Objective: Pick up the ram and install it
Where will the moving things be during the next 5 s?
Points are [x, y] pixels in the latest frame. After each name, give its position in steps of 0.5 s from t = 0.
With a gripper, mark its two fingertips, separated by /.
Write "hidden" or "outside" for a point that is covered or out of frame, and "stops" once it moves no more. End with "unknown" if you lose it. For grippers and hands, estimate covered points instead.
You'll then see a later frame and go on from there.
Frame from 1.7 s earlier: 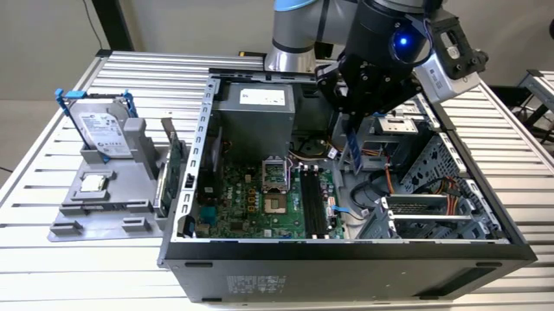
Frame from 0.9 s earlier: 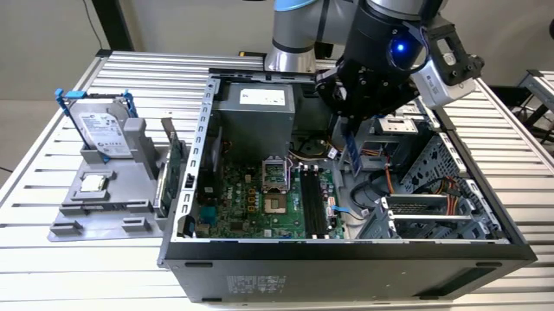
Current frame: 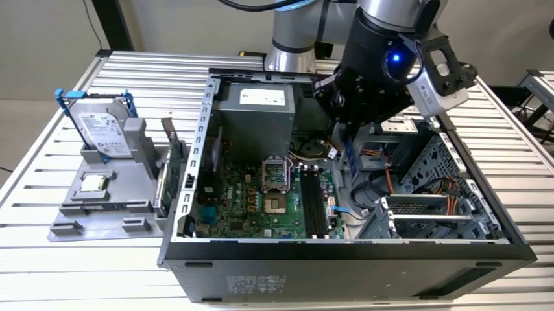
blue RAM stick: [350, 157] [349, 159] [349, 160] [348, 161] [348, 163] [347, 164] [347, 166] [347, 167] stops
gripper: [346, 137]/[346, 137] [345, 139]/[345, 139] [344, 140]/[344, 140] [344, 142]/[344, 142] [343, 144]/[343, 144] [343, 145]/[343, 145] [342, 146]/[342, 146] [342, 148]/[342, 148] stops

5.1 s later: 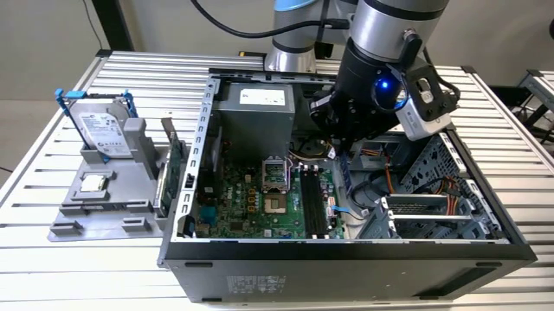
blue RAM stick: [345, 171] [345, 171] [344, 173] [343, 175] [342, 177] [341, 178] [341, 180] [340, 183] stops
gripper: [340, 151]/[340, 151] [340, 152]/[340, 152] [340, 153]/[340, 153] [339, 155]/[339, 155] [338, 156]/[338, 156] [338, 158]/[338, 158] [337, 160]/[337, 160] [336, 164]/[336, 164] stops

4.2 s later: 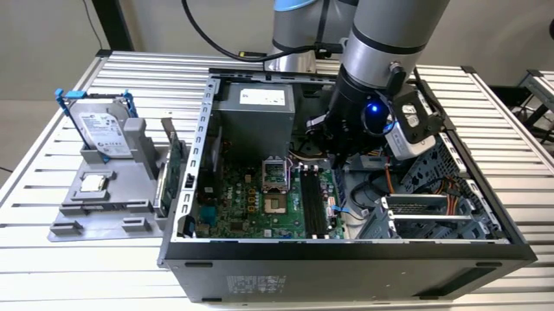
blue RAM stick: [339, 183] [339, 184] [337, 186] [336, 188] [334, 190] [333, 192] [332, 194] [331, 197] [330, 199] stops
gripper: [336, 164]/[336, 164] [336, 165]/[336, 165] [334, 168]/[334, 168] [333, 171]/[333, 171] [332, 174]/[332, 174] [330, 175]/[330, 175] [329, 178]/[329, 178] [328, 181]/[328, 181] stops

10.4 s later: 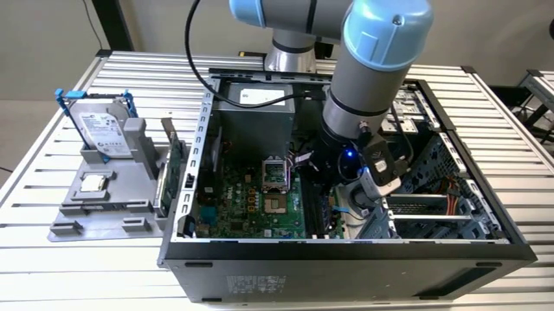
gripper: [322, 191]/[322, 191] [322, 192]/[322, 192] [321, 193]/[321, 193] [321, 193]/[321, 193] [321, 193]/[321, 193] [345, 190]/[300, 189] [346, 190]/[300, 189] [348, 184]/[301, 183] [351, 178]/[302, 177] [330, 181]/[321, 181] [325, 182]/[325, 182]

